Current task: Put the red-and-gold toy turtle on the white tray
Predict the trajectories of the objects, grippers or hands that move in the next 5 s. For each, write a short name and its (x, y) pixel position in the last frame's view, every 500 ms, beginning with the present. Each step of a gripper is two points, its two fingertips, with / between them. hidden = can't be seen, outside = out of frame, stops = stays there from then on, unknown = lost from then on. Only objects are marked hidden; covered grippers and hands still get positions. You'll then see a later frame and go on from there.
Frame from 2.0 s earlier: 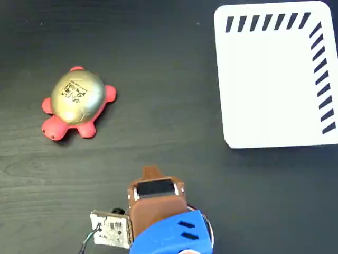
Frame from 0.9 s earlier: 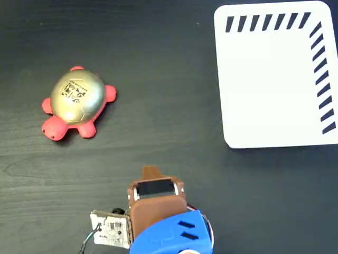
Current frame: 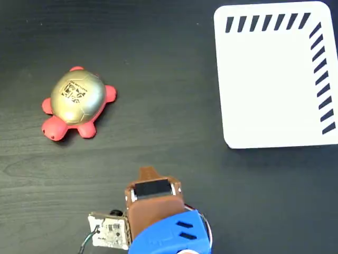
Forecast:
brown robot gripper: (146, 167)/(148, 171) (146, 158)/(148, 162) (128, 125)/(131, 130) (90, 85)/(98, 98) (71, 66)/(94, 100) (64, 60)/(95, 104) (63, 70)/(97, 111) (64, 76)/(98, 115) (65, 80)/(99, 117) (67, 83)/(98, 117) (69, 87)/(97, 117)

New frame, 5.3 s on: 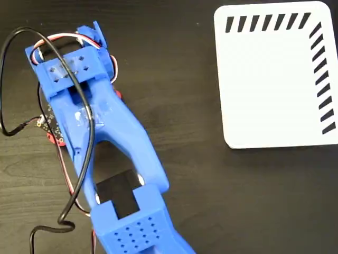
red-and-gold toy turtle: (82, 106) (79, 89) (79, 76) (101, 63) (153, 47) (199, 47) (245, 47) (276, 51) (277, 58) (284, 59) (270, 66)
brown robot gripper: (70, 89)/(96, 117) (66, 70)/(93, 100) (67, 55)/(94, 86) (91, 41)/(115, 76) (149, 22)/(166, 63) (199, 23)/(209, 65) (250, 24)/(252, 67) (284, 29)/(280, 71) (285, 37)/(281, 78) (292, 36)/(288, 80) (291, 27)/(287, 84)

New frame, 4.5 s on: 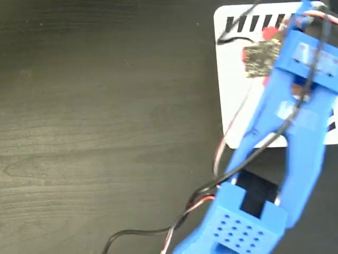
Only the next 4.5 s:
red-and-gold toy turtle: (285, 59) (270, 66) stops
brown robot gripper: (292, 37)/(288, 80) (291, 27)/(287, 84) (290, 26)/(287, 84) (237, 26)/(235, 67) (184, 26)/(183, 49) (158, 67)/(158, 80) (150, 135)/(152, 142) (146, 165)/(148, 169) (144, 168)/(146, 171) (144, 168)/(146, 171)

